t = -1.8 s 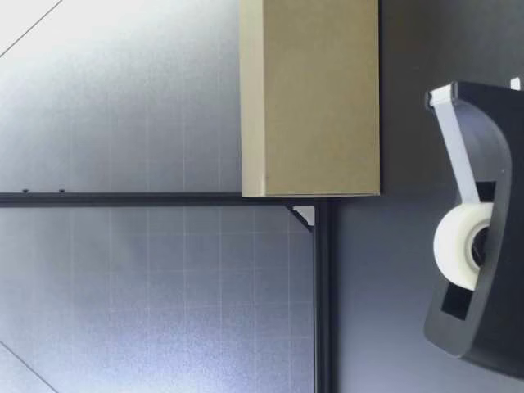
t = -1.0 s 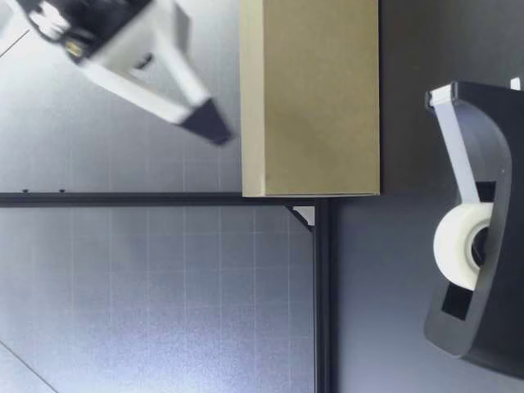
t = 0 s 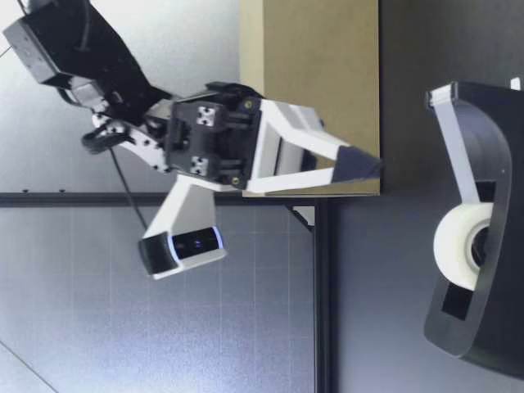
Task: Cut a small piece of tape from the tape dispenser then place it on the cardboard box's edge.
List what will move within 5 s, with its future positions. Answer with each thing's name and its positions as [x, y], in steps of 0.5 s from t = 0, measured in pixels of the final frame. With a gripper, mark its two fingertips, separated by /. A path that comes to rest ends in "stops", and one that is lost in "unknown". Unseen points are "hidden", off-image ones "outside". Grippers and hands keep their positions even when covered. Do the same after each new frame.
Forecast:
piece of translucent tape: [452, 138] [452, 138] [452, 138] [452, 138] [449, 132] [428, 101] [408, 70] [448, 53] [489, 36] [323, 85] [241, 147]
robot's left gripper: outside outside outside outside outside outside outside outside outside outside [186, 297]/[185, 309]
robot's right gripper: [339, 176]/[347, 175] [371, 161]/[398, 157] [392, 157]/[417, 154] [403, 149]/[423, 148] [412, 145]/[415, 145] [382, 143]/[383, 143] [367, 82]/[367, 82] [391, 59]/[392, 59] [450, 59]/[451, 59] [291, 96]/[291, 96] [210, 150]/[210, 150]

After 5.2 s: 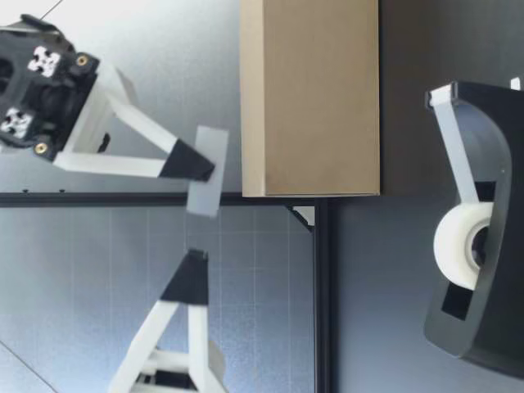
piece of translucent tape: [208, 171] [201, 201] [201, 202] [200, 201] [203, 207] [218, 200] [234, 192] [246, 188] [253, 191] [261, 193] [262, 193]
robot's left gripper: [192, 272]/[192, 280] [189, 245]/[189, 249] [187, 246]/[187, 246] [186, 246]/[186, 246] [192, 245]/[192, 246] [213, 237]/[211, 235] [230, 204]/[227, 203] [238, 210]/[236, 208] [250, 217]/[248, 215] [259, 218]/[257, 216] [264, 221]/[257, 216]
robot's right gripper: [181, 172]/[181, 172] [172, 201]/[172, 201] [174, 202]/[174, 202] [174, 204]/[178, 201] [191, 201]/[194, 194] [145, 146]/[148, 137] [186, 159]/[185, 155] [201, 171]/[201, 169] [233, 184]/[232, 182] [243, 180]/[242, 178] [244, 191]/[243, 189]

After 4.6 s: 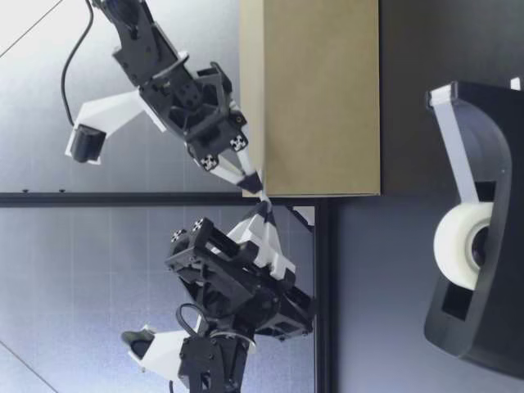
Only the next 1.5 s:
robot's left gripper: [260, 218]/[257, 216] [271, 226]/[252, 212] [274, 241]/[249, 216] [184, 272]/[175, 263]
robot's right gripper: [246, 182]/[245, 180] [244, 192]/[243, 190] [166, 200]/[166, 198] [115, 167]/[115, 166]

